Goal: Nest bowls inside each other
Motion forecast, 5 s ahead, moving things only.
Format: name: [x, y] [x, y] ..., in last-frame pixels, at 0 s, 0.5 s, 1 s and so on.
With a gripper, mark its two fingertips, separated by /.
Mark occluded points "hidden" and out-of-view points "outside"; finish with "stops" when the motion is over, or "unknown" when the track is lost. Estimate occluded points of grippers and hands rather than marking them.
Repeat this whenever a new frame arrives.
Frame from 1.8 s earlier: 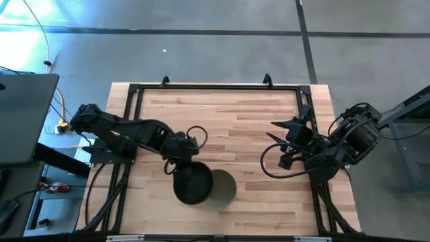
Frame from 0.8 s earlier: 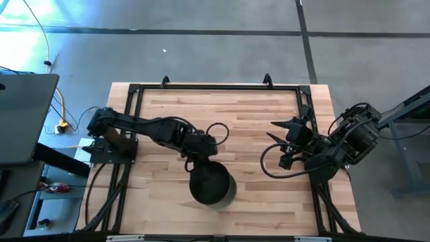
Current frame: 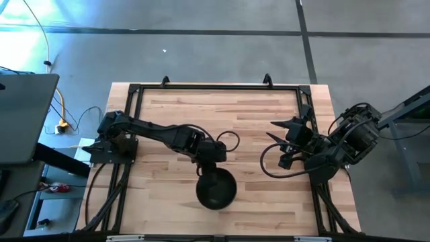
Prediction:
black bowl: [216, 188] [219, 186] [218, 186] [218, 188] [216, 187] [214, 184] [214, 180] [215, 175] [214, 176] [215, 178] [216, 182]
gray-green bowl: [218, 190] [218, 190] [218, 190] [218, 190] [216, 188] [214, 185] [214, 182] [215, 178] [214, 179] [215, 180] [216, 183]
robot's left gripper: [216, 170]/[216, 170] [218, 167]/[218, 167] [218, 168]/[218, 168] [217, 171]/[217, 171] [214, 169]/[214, 169] [211, 166]/[211, 166] [212, 163]/[212, 163] [212, 158]/[212, 158] [212, 159]/[212, 159] [212, 160]/[212, 160] [214, 163]/[214, 163]

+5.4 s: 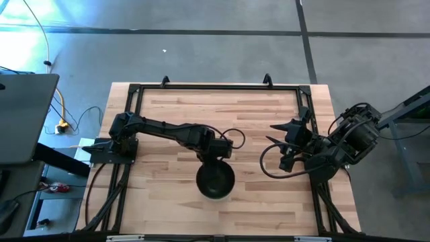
robot's left gripper: [213, 161]/[213, 161] [213, 162]/[214, 165] [221, 157]/[222, 166] [231, 141]/[229, 153] [202, 109]/[200, 124] [165, 71]/[166, 87] [142, 50]/[145, 66] [147, 67]/[146, 83] [161, 84]/[158, 98] [134, 67]/[136, 81] [138, 68]/[142, 80]
robot's right gripper: [267, 136]/[270, 127] [267, 136]/[270, 127] [267, 136]/[270, 127] [269, 139]/[271, 130] [288, 128]/[290, 118] [308, 101]/[311, 91] [339, 100]/[334, 89] [343, 107]/[337, 98] [336, 124]/[330, 116] [332, 107]/[328, 100] [335, 97]/[333, 90]

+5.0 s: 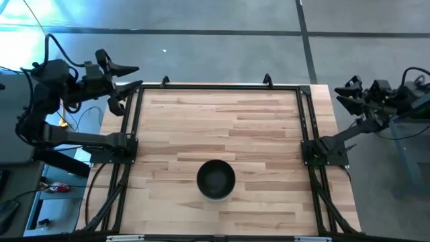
robot's left gripper: [138, 68]/[142, 80] [127, 67]/[131, 78] [131, 77]/[135, 87] [124, 92]/[126, 103] [114, 100]/[115, 111] [120, 104]/[120, 114] [126, 114]/[124, 122] [136, 125]/[134, 131] [143, 136]/[140, 142] [150, 146]/[146, 152] [153, 149]/[149, 155]
robot's right gripper: [335, 97]/[333, 90] [328, 95]/[329, 89] [320, 96]/[322, 90] [320, 96]/[321, 90] [316, 96]/[317, 90] [313, 96]/[315, 90] [313, 97]/[314, 91] [313, 97]/[314, 91] stops

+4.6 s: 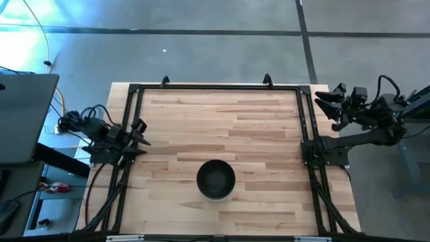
robot's left gripper: [151, 146]/[147, 152] [151, 150]/[148, 157] [154, 158]/[150, 165] [157, 147]/[154, 154] [160, 140]/[158, 147] [166, 137]/[164, 143] [168, 140]/[166, 146] [168, 132]/[168, 137] [169, 132]/[168, 139] [168, 127]/[168, 133] [169, 133]/[168, 139]
robot's right gripper: [313, 99]/[313, 93] [312, 101]/[313, 94] [312, 101]/[313, 94] [311, 102]/[312, 96] [310, 104]/[310, 98] [310, 104]/[310, 98] [307, 110]/[307, 104] [306, 113]/[306, 107] [306, 113]/[306, 106] [303, 120]/[303, 113] [286, 130]/[285, 122]

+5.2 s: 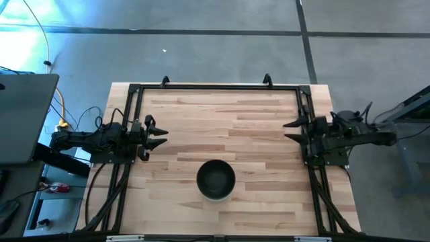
robot's right gripper: [283, 134]/[282, 126] [282, 140]/[280, 131] [277, 143]/[276, 135] [276, 143]/[274, 135] [270, 142]/[269, 135] [268, 139]/[269, 132] [269, 148]/[268, 141] [268, 145]/[266, 138] [267, 141]/[266, 134] stops

